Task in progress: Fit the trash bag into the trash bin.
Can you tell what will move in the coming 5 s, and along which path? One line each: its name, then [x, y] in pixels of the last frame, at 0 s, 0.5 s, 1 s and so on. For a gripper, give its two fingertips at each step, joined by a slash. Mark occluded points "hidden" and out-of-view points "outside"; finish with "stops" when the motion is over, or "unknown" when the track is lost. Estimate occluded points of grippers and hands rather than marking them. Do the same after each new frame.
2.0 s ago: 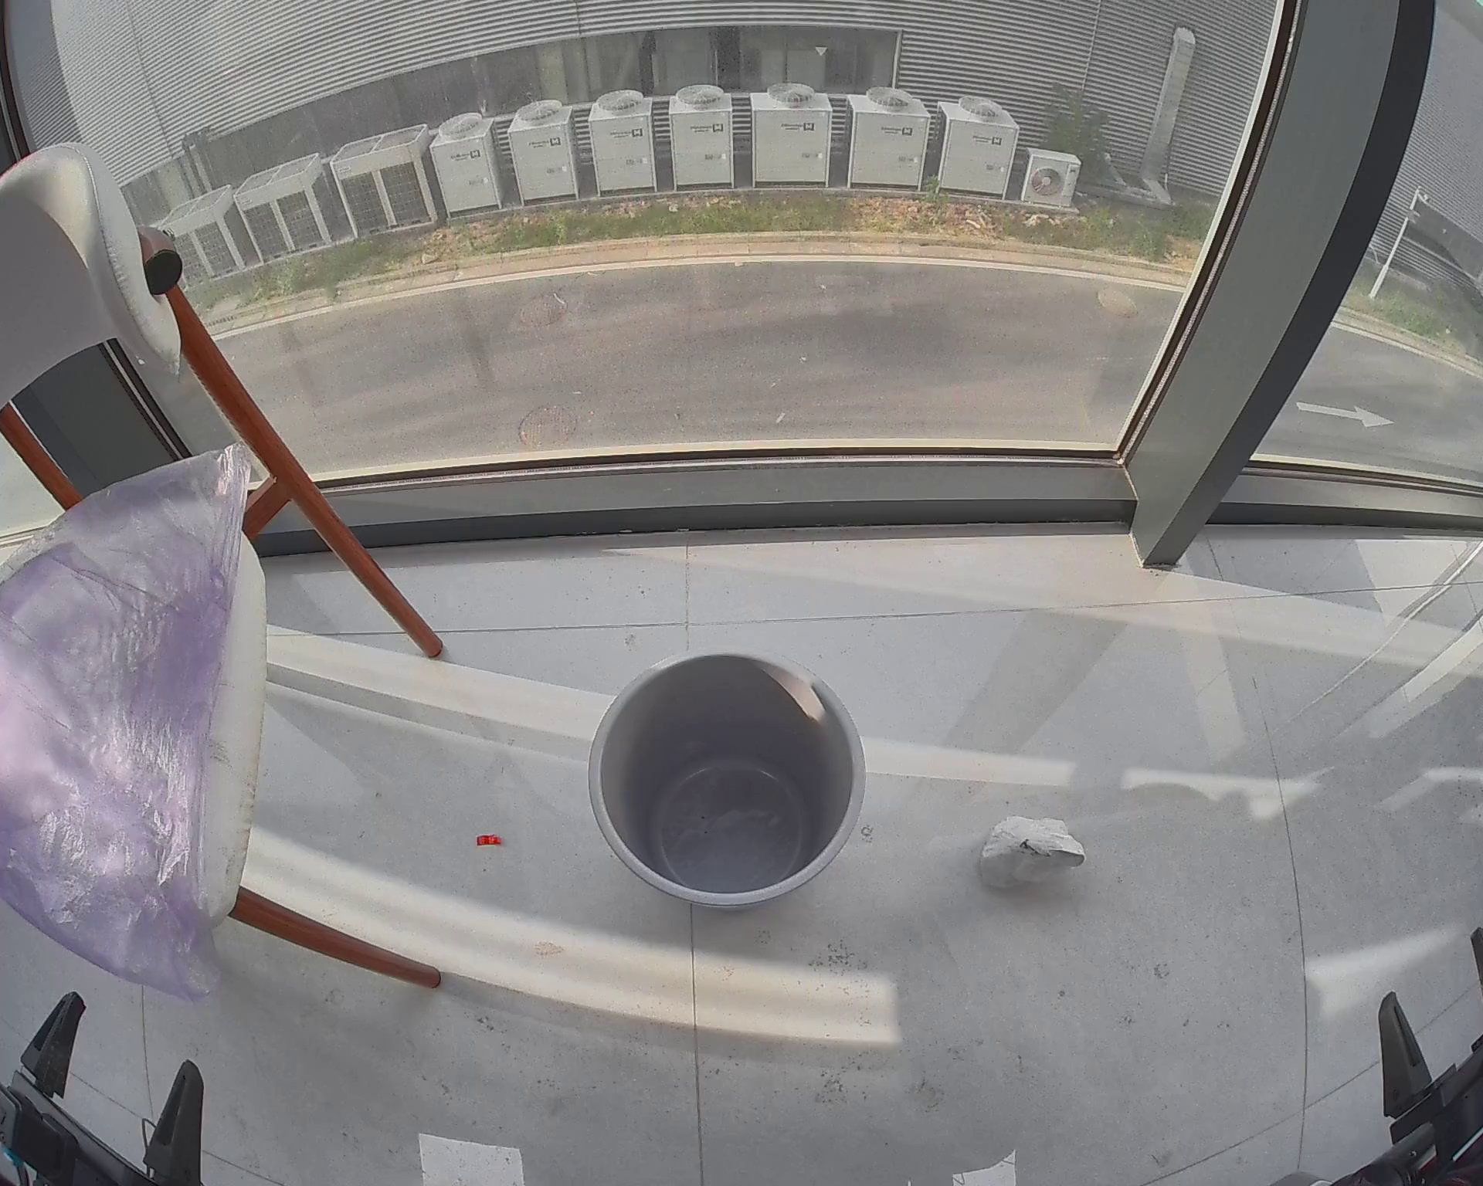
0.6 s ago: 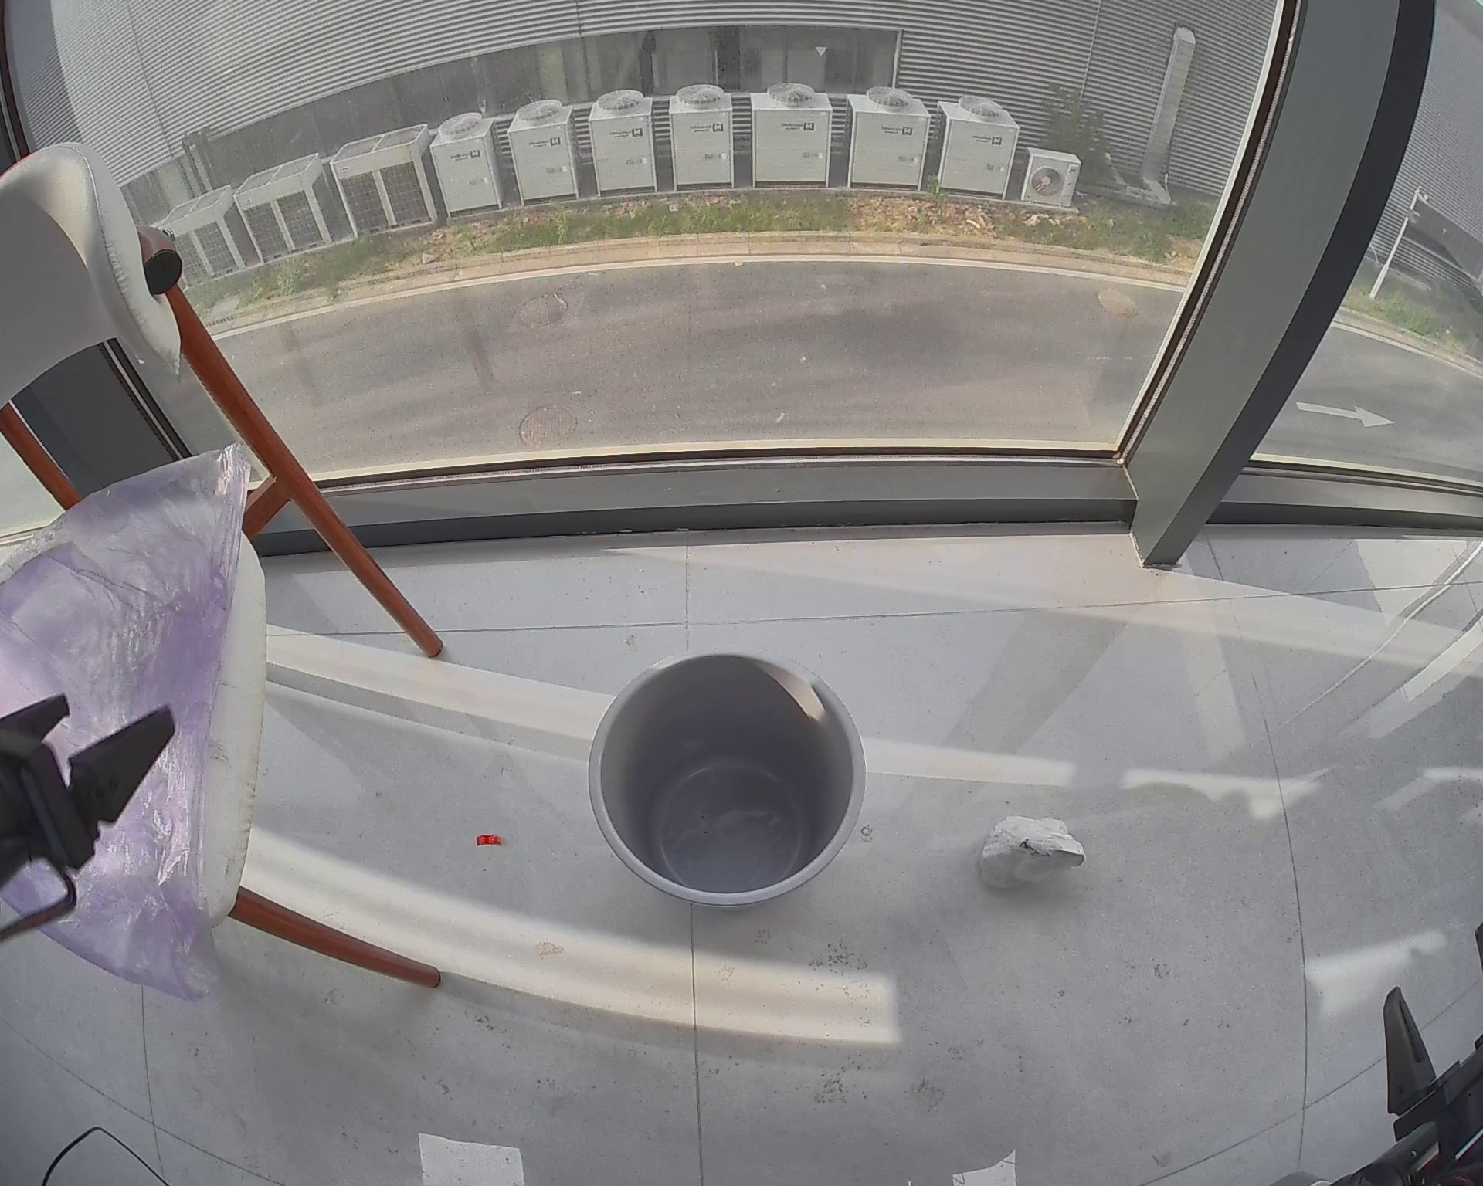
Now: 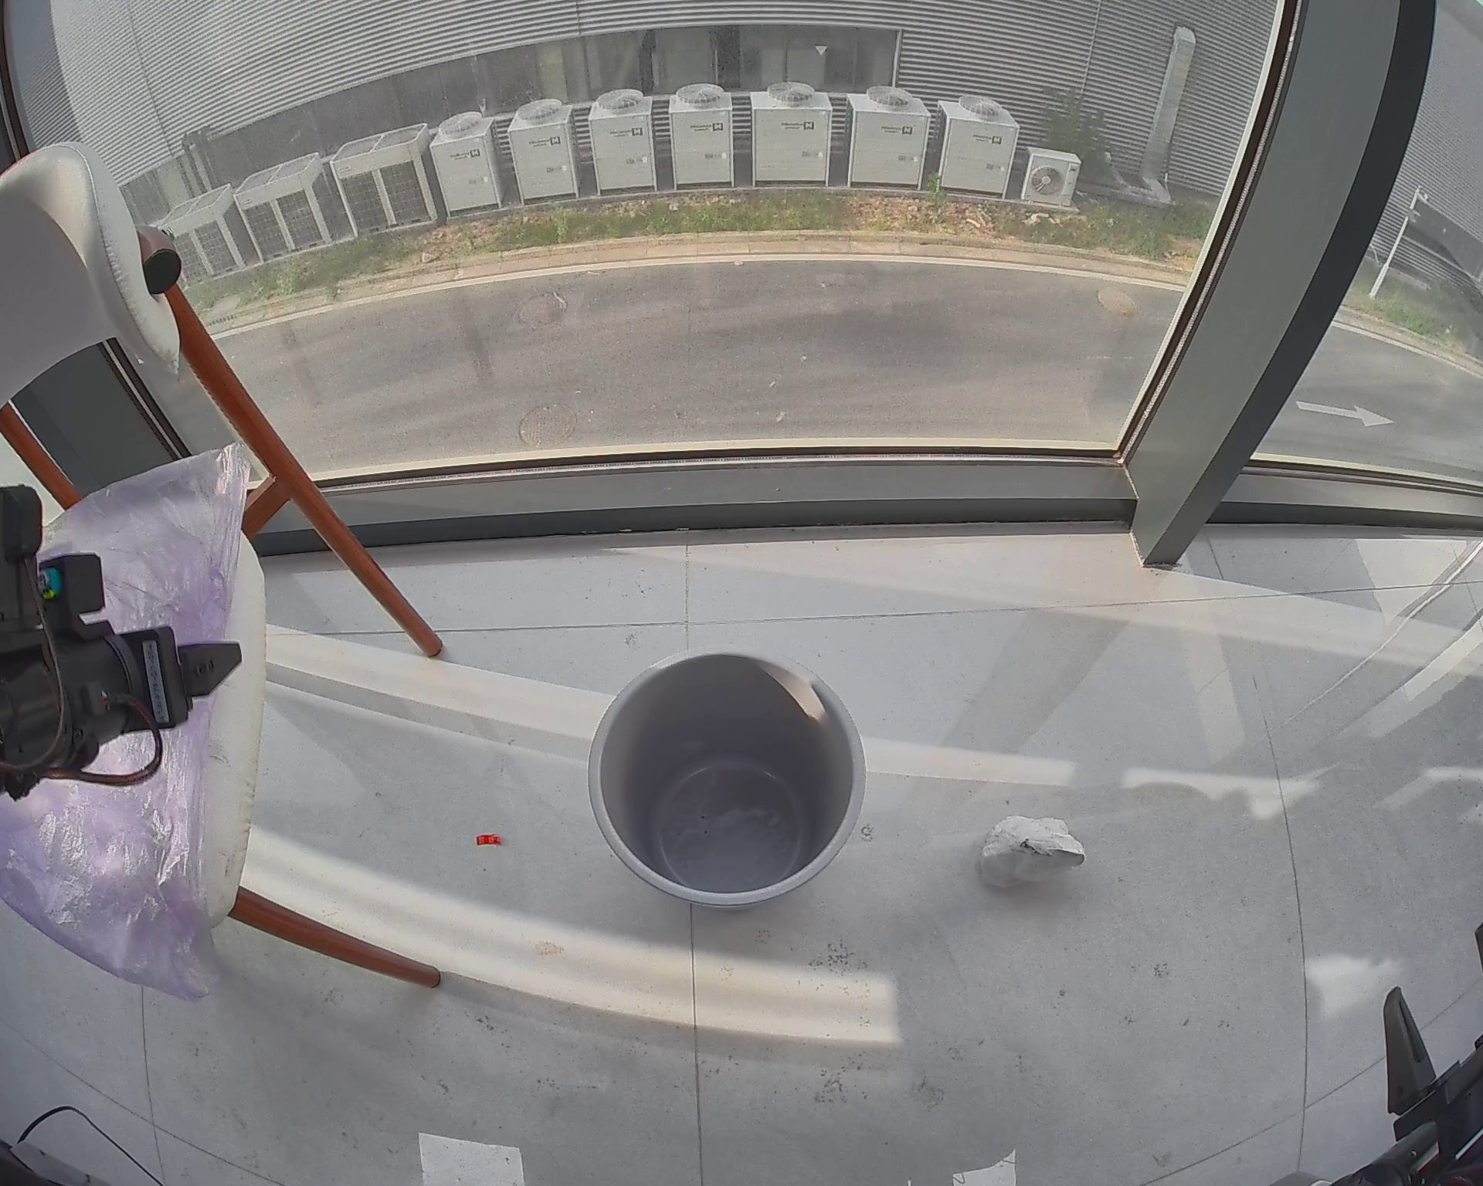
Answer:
purple trash bag: [111, 713] [111, 713] [117, 725] [124, 725] [131, 725] [291, 694] [489, 656] [650, 661] [801, 677] [860, 700] [767, 663]
robot's left gripper: [130, 662]/[233, 648] [170, 708]/[271, 699] [184, 762]/[283, 757] [185, 749]/[270, 743] [202, 721]/[207, 721] [279, 602]/[283, 601] [580, 496]/[584, 495] [863, 516]/[868, 515] [901, 478]/[906, 477] [865, 573]/[870, 573] [660, 572]/[664, 575]

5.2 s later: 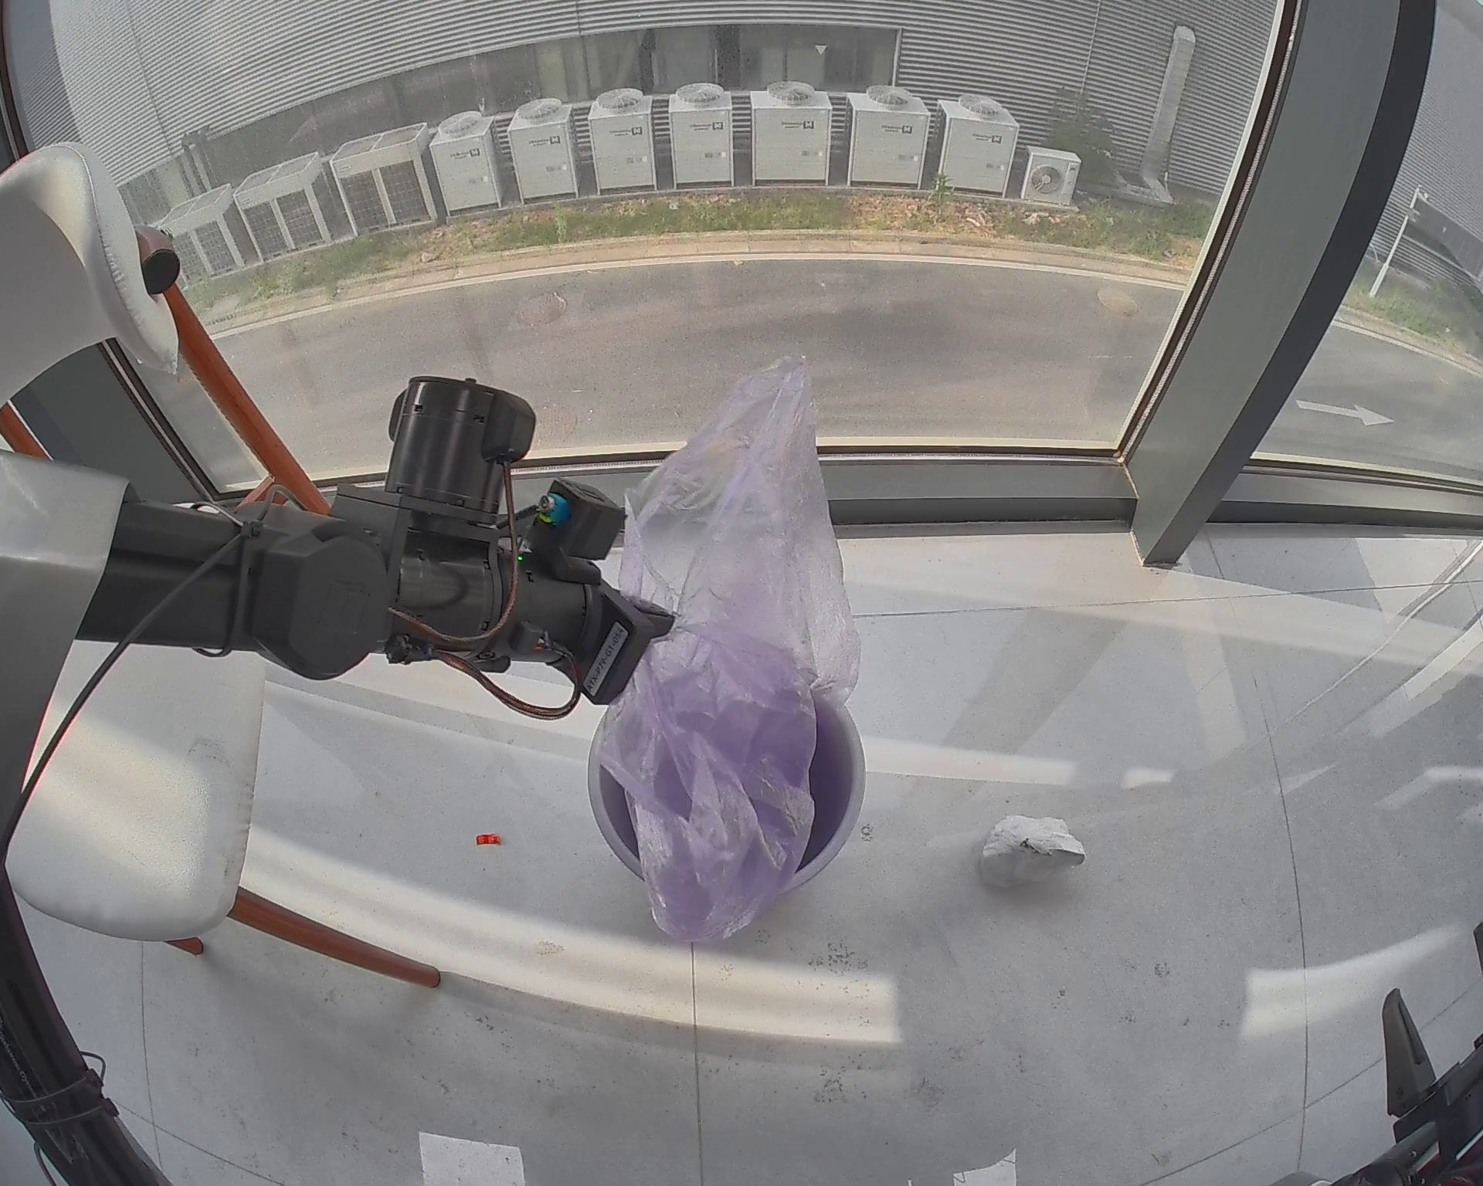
purple trash bag: [730, 649] [743, 660] [746, 679] [746, 689] [749, 694] [748, 699] [732, 684] [715, 672] [718, 707] [737, 723] [725, 771]
robot's left gripper: [658, 618]/[662, 621] [683, 624]/[687, 628] [686, 658]/[689, 662] [688, 684]/[692, 689] [691, 686]/[695, 691] [708, 693]/[712, 698] [662, 644]/[726, 719] [554, 640]/[656, 727] [579, 617]/[683, 698] [627, 617]/[721, 687] [615, 708]/[695, 790]
robot's right gripper: [1394, 992]/[1476, 934] [1471, 833]/outside [1238, 604]/[1296, 646] [836, 489]/[947, 557] [802, 454]/[903, 517] [840, 507]/[848, 511] [817, 524]/[822, 526] [863, 601]/[867, 601] [910, 730]/[914, 730] [942, 670]/[945, 670] [931, 762]/[934, 762]

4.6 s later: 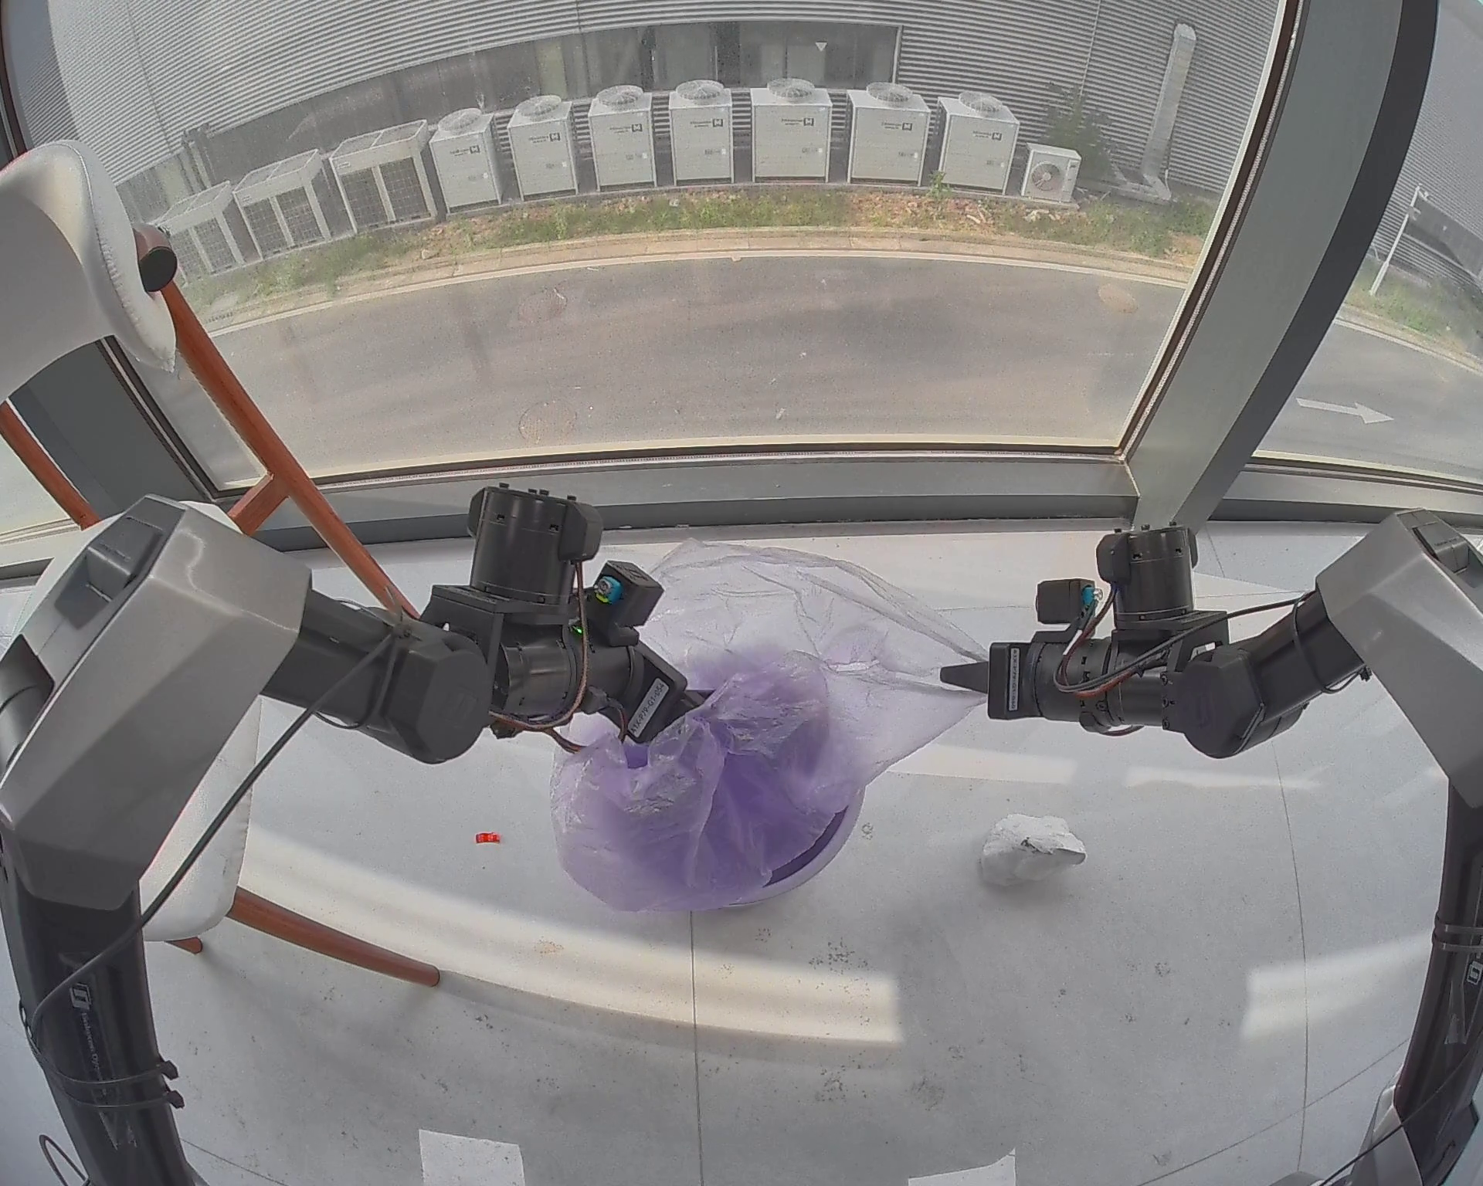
purple trash bag: [741, 725] [721, 783] [735, 695] [726, 697] [718, 700] [695, 713] [704, 716] [725, 725] [743, 739] [748, 785] [739, 841]
robot's left gripper: [626, 623]/[716, 695] [612, 697]/[692, 779] [610, 566]/[705, 638] [624, 533]/[734, 568] [590, 546]/[694, 520] [464, 526]/[571, 518] [427, 709]/[540, 715] [544, 742]/[585, 742] [587, 834]/[592, 833] [603, 869]/[608, 869] [521, 916]/[526, 917]
robot's right gripper: [943, 677]/[947, 677] [925, 757]/[928, 757] [933, 673]/[936, 674] [950, 650]/[953, 651] [948, 684]/[951, 685] [949, 693]/[953, 693] [948, 699]/[951, 699] [944, 698]/[948, 698] [963, 704]/[967, 704] [958, 798]/[961, 797] [986, 850]/[989, 849]

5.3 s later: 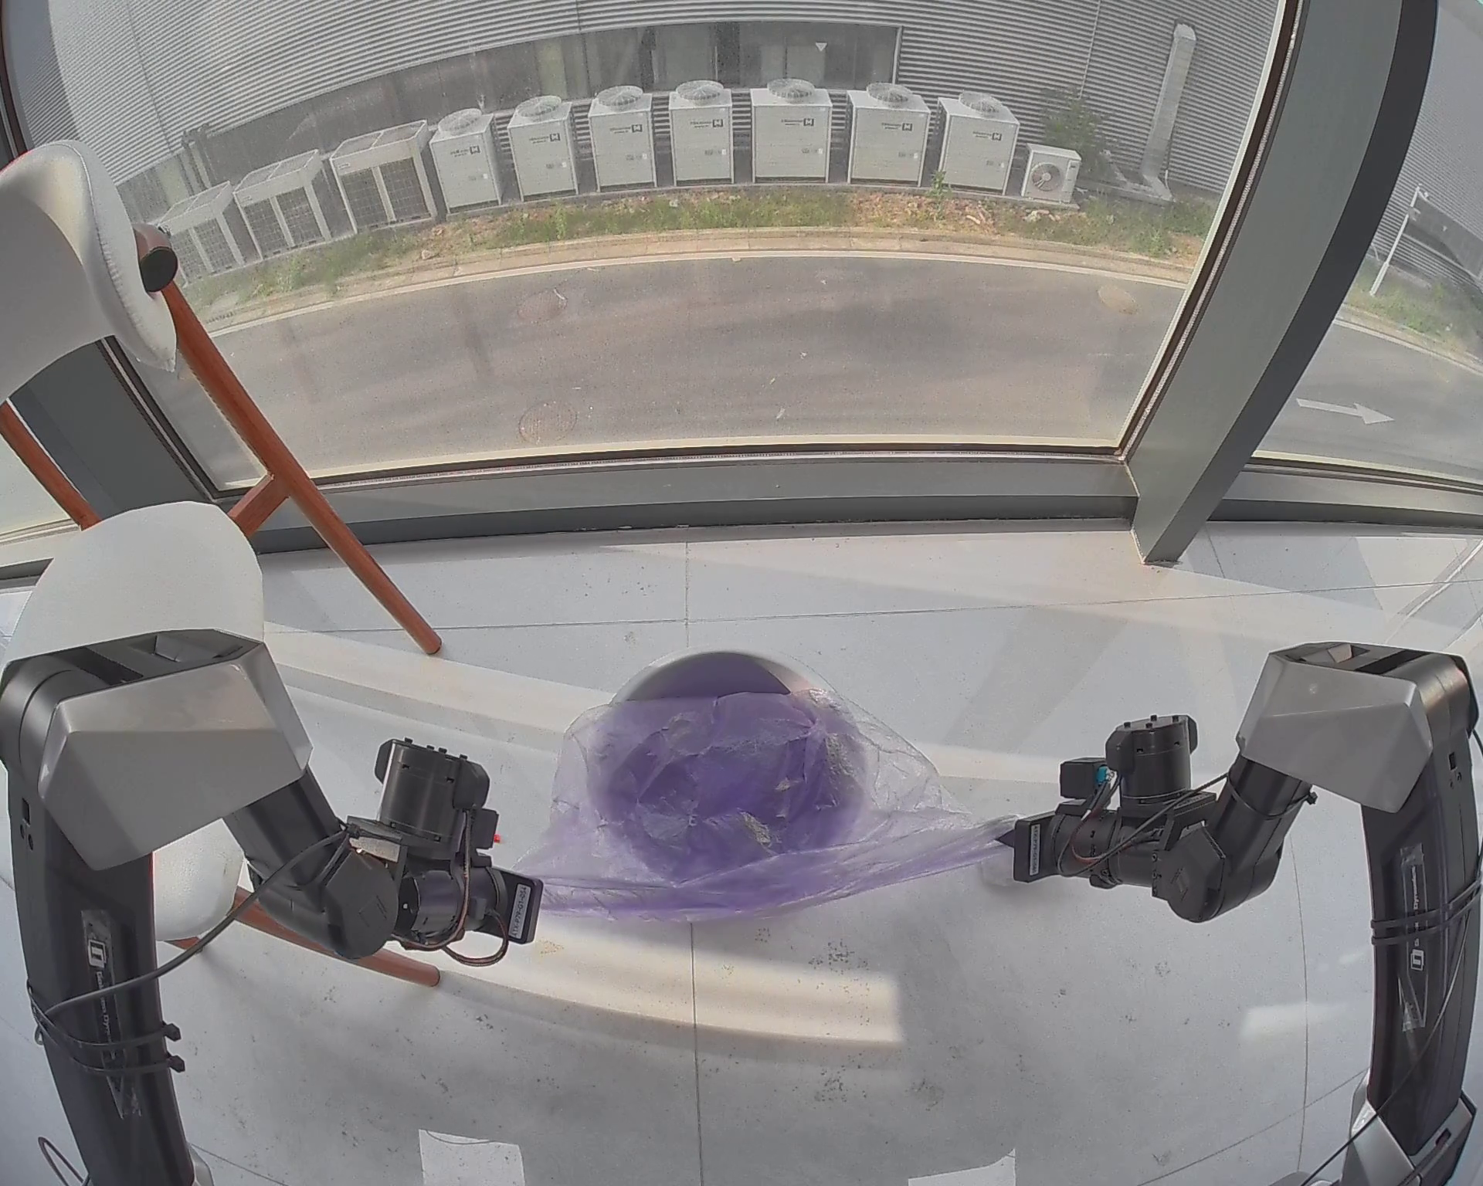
purple trash bag: [744, 815] [746, 788] [744, 785] [744, 755] [743, 775] [751, 795] stops
robot's left gripper: [508, 894]/[513, 895] [538, 812]/[542, 813] [575, 738]/[580, 738] [585, 690]/[589, 690] [548, 734]/[553, 733] [553, 747]/[558, 746] [562, 734]/[566, 733] [568, 721]/[573, 720] stops
robot's right gripper: [994, 832]/[997, 832] [978, 763]/[981, 762] [937, 734]/[940, 734] [923, 683]/[926, 683] [938, 724]/[973, 732] [902, 866]/[955, 876] [792, 779]/[855, 842] [721, 793]/[804, 876] [693, 781]/[785, 863] [743, 929]/[843, 991] [843, 1043]/[849, 1046]

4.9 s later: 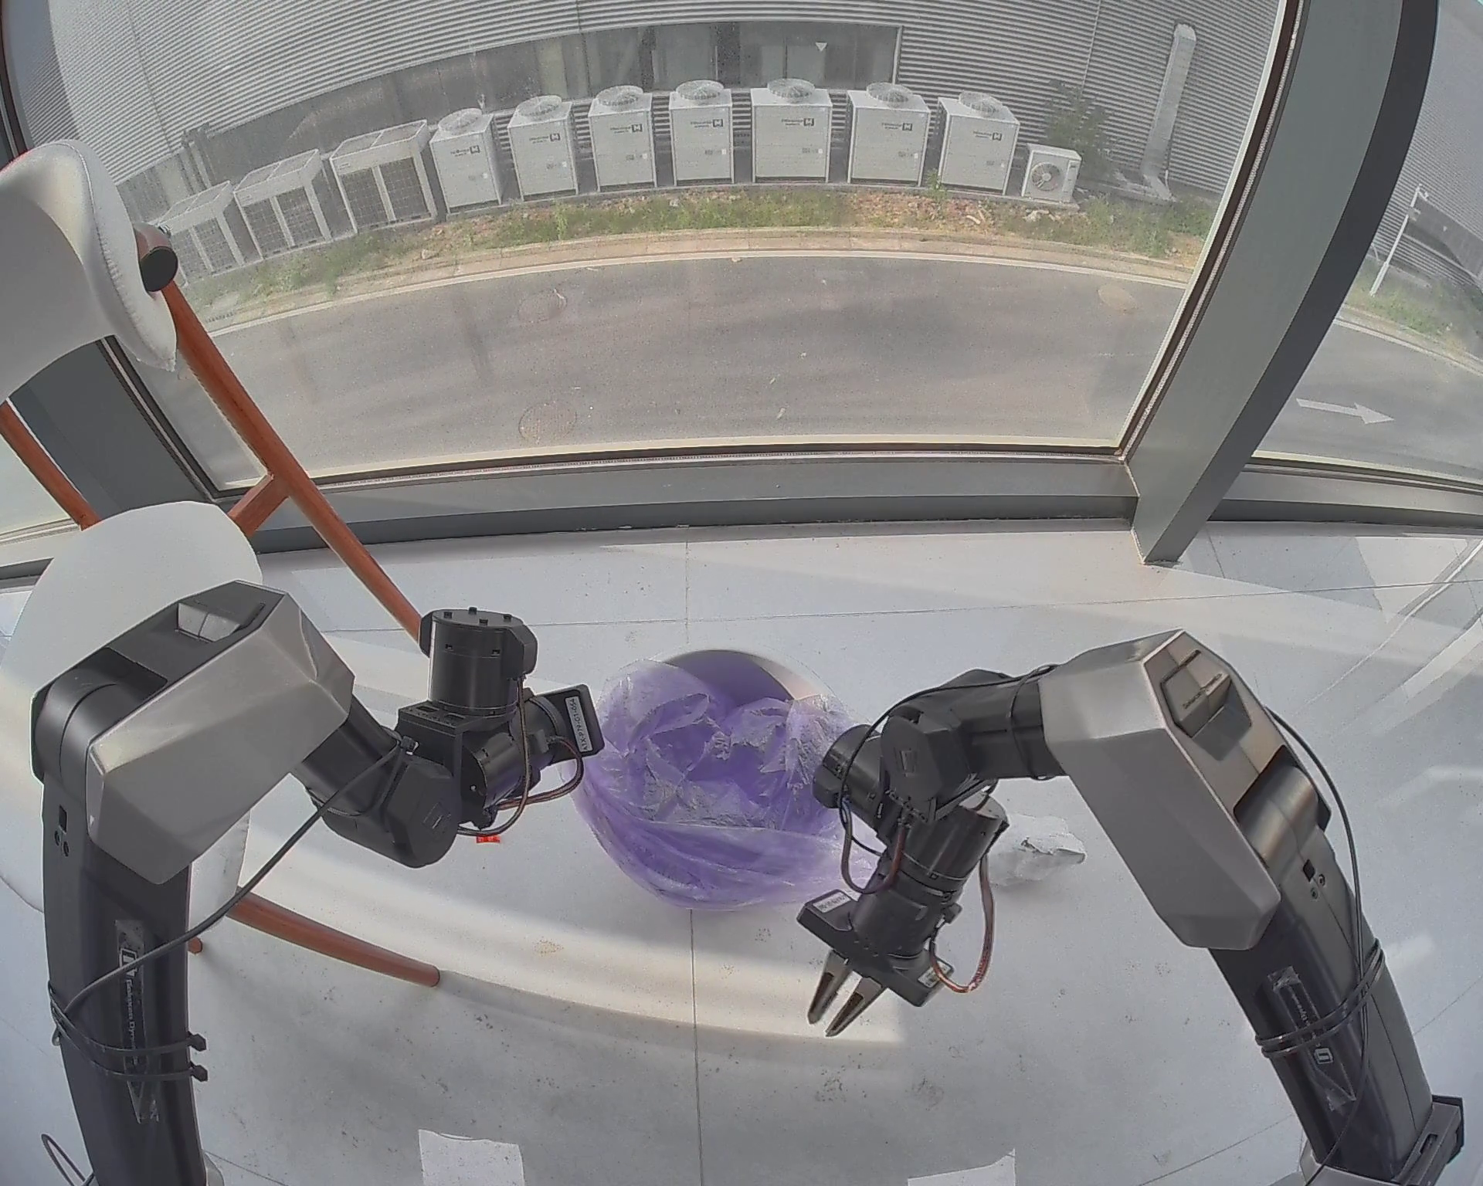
purple trash bag: [746, 795] [746, 795] [746, 795] [746, 795] [746, 795] [746, 795] [745, 794] [744, 792] [742, 790] [749, 777] [753, 750]
robot's left gripper: [566, 711]/[571, 710] [568, 713]/[572, 712] [567, 721]/[571, 720] [568, 719]/[572, 718] [565, 716]/[569, 714] [562, 718]/[566, 717] [561, 718]/[565, 717] [559, 717]/[563, 716] [559, 716]/[564, 715] [566, 693]/[571, 692] [582, 657]/[587, 656]
robot's right gripper: [809, 1014]/[827, 1028] [916, 1034]/[923, 1037] [958, 985]/[964, 988] [898, 853]/[949, 881] [670, 659]/[743, 786] [636, 762]/[731, 811] [682, 840]/[745, 754] [726, 894]/[772, 796] [750, 818]/[752, 814] [792, 666]/[795, 662] [825, 566]/[828, 563]

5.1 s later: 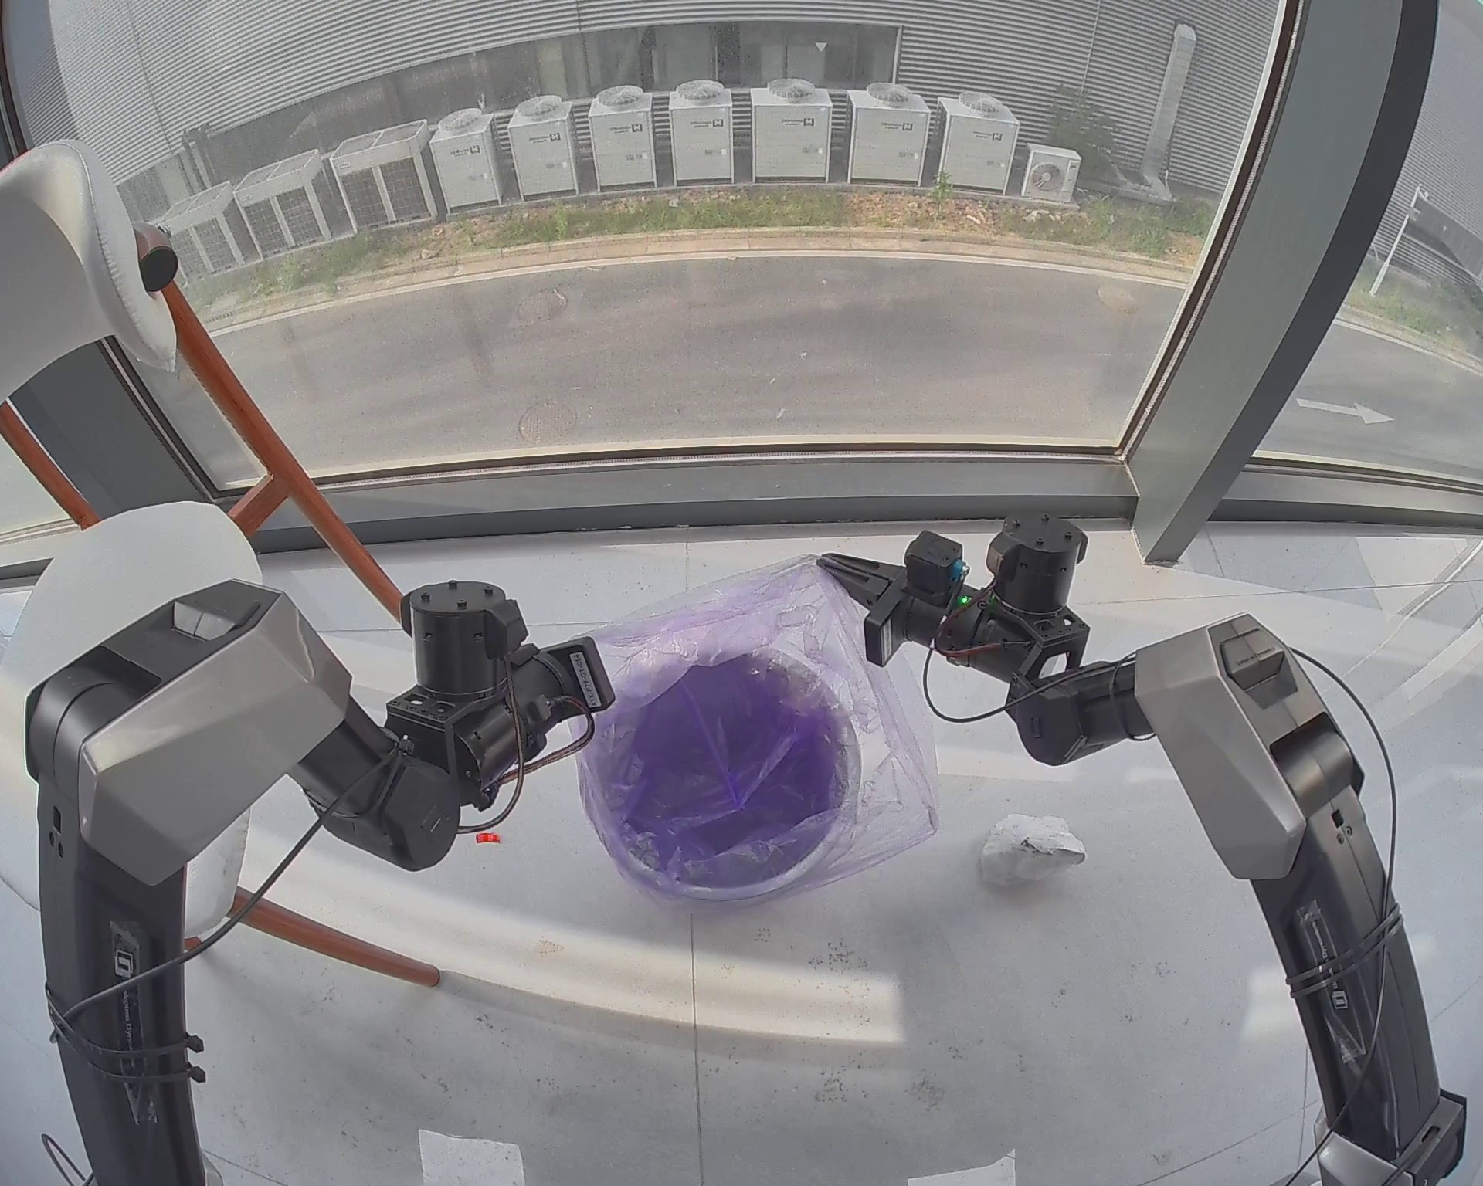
purple trash bag: [753, 744] [732, 799] [703, 818] [692, 818] stops
gray trash bin: [721, 774] [718, 799] [703, 817] stops
robot's left gripper: [583, 651]/[588, 650] [570, 660]/[575, 659] [580, 650]/[585, 649] [578, 680]/[589, 674] [499, 697]/[571, 644] [495, 752]/[556, 683] [522, 774]/[570, 684] [499, 759]/[538, 654] [474, 672]/[518, 552] [469, 664]/[515, 536] [469, 661]/[515, 530]
robot's right gripper: [822, 565]/[825, 562] [815, 720]/[818, 718] [818, 870]/[871, 836] [871, 838]/[925, 812] [914, 759]/[970, 756] [1017, 821]/[1074, 837] [1077, 851]/[1137, 860] [1097, 893]/[1163, 903] [1090, 898]/[1165, 933] [1123, 892]/[1172, 950] [1154, 805]/[1226, 884]

